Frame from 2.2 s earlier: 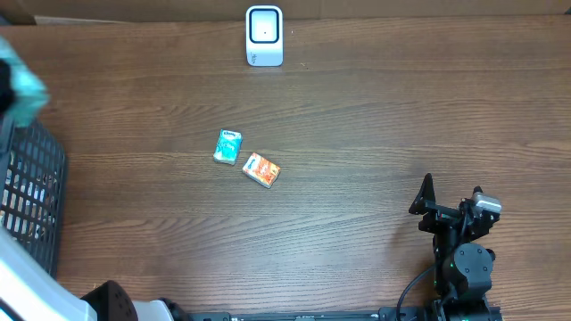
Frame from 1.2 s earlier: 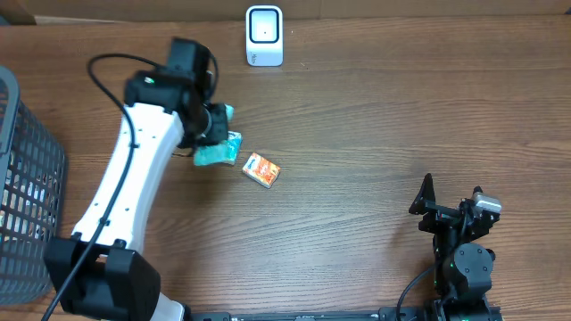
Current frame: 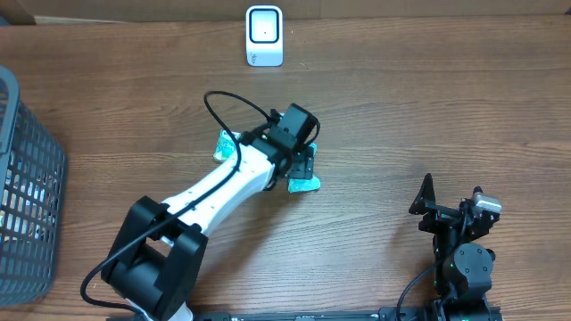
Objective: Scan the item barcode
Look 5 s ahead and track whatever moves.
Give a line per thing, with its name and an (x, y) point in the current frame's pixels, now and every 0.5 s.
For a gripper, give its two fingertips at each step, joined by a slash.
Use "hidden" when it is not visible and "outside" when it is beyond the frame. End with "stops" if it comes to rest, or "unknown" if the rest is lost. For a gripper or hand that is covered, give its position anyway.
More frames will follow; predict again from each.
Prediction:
robot's left gripper: (264, 161)/(301, 163) (137, 71)/(193, 55) outside outside outside (4, 233)/(20, 197) (14, 212)/(35, 179) (18, 221)/(40, 192) (26, 217)/(27, 215) (25, 217)/(27, 216) outside

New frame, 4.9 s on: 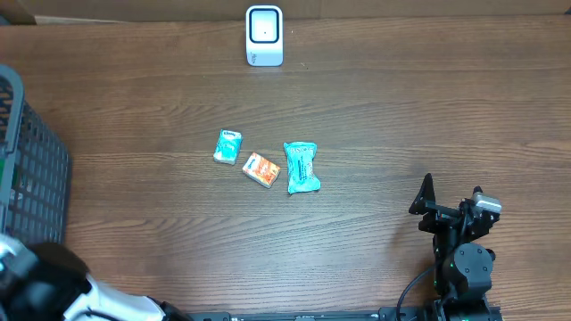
beige and brown snack pouch: hidden (11, 100) (158, 149) (214, 157) (248, 154) (274, 151) stops
robot's left gripper: outside outside (183, 126)/(185, 126) (203, 163)/(204, 163) (247, 152)/(257, 153) (233, 116)/(261, 123) (23, 81)/(81, 44) outside outside outside outside/(15, 163)

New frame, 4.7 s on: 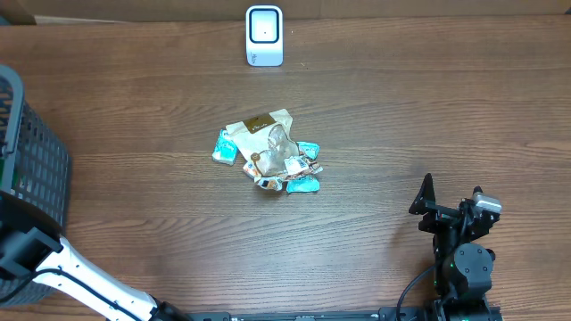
green-lidded jar: (11, 177) (11, 177) (11, 177) hidden hidden hidden (200, 90) (204, 139) (208, 167) (209, 176) (208, 176)
robot's left gripper: outside/(9, 158) outside/(24, 169) (2, 195)/(21, 177) outside/(5, 169) outside (45, 27)/(77, 12) (180, 91)/(209, 87) (192, 155)/(217, 153) (197, 178)/(220, 175) (194, 185)/(222, 181) (171, 119)/(216, 114)

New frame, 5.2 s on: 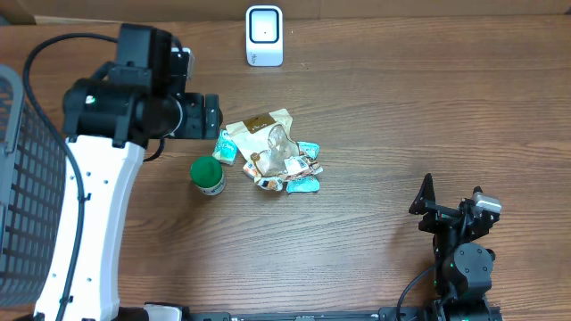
teal wipes packet: (302, 168) (302, 168) (302, 168) (302, 168) (302, 168) (302, 168) (302, 168) (302, 168) hidden (319, 144) (317, 144)
robot's left gripper: (168, 119)/(215, 118) (113, 145)/(148, 134) (99, 150)/(153, 133) stops
robot's right gripper: (428, 178)/(474, 188) (428, 178)/(474, 188) (427, 178)/(474, 188) (391, 184)/(435, 176) (367, 175)/(400, 155) (335, 111)/(357, 105) (266, 143)/(288, 143) (239, 168)/(261, 170) (274, 194)/(298, 193) (313, 152)/(338, 157) (290, 117)/(312, 124)

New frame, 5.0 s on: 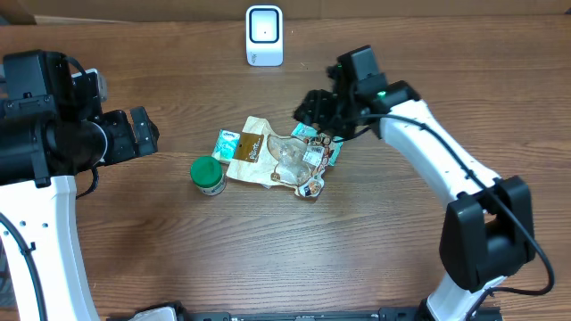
teal wipes packet: (317, 144) (315, 147) (316, 147) (318, 145) (317, 137) (313, 122) (309, 112) (309, 112) (309, 112) (309, 112) (302, 106)
beige and brown snack pouch: (277, 157) (275, 161) (275, 168) (275, 177) (282, 177) (302, 164) (323, 147) (324, 147) (324, 147) (324, 147) (309, 146)
orange tissue pack: (261, 169) hidden hidden hidden hidden (254, 190) stops
robot's right gripper: (290, 117)/(312, 124) (259, 129)/(282, 132) (270, 177)/(294, 174) (265, 205)/(282, 201) (274, 223)/(286, 223) (325, 188)/(336, 190) (347, 132)/(364, 139) (329, 131)/(347, 142) (353, 134)/(374, 150) (337, 142)/(354, 152) (330, 146)/(331, 146)

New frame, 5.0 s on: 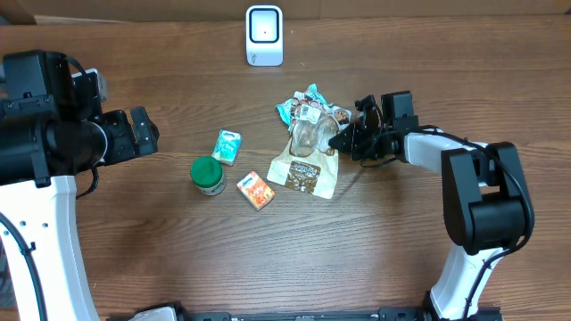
beige and brown snack pouch: (309, 146) (310, 167) (299, 180) (281, 194) (275, 196) (240, 206) (237, 205) (241, 206) (229, 210) (236, 204) (258, 191)
green-lidded jar: (208, 176) (208, 176) (208, 176) (208, 176) (208, 176) (196, 176) (193, 176) (193, 177) (187, 177) (182, 177) (178, 177)
orange tissue pack: (256, 191) (253, 193) (252, 193) (251, 193) (245, 193) (200, 211) (197, 213) (196, 213) (186, 213) (176, 213) (170, 213)
robot's right gripper: (330, 146)/(331, 146) (331, 161)/(331, 162) (311, 168)/(311, 168) (293, 178)/(293, 178) (276, 178)/(286, 176) (253, 194)/(265, 192) (249, 192)/(261, 190) (261, 194)/(272, 195) (252, 197)/(260, 199) (238, 204)/(238, 204) (277, 185)/(277, 185)

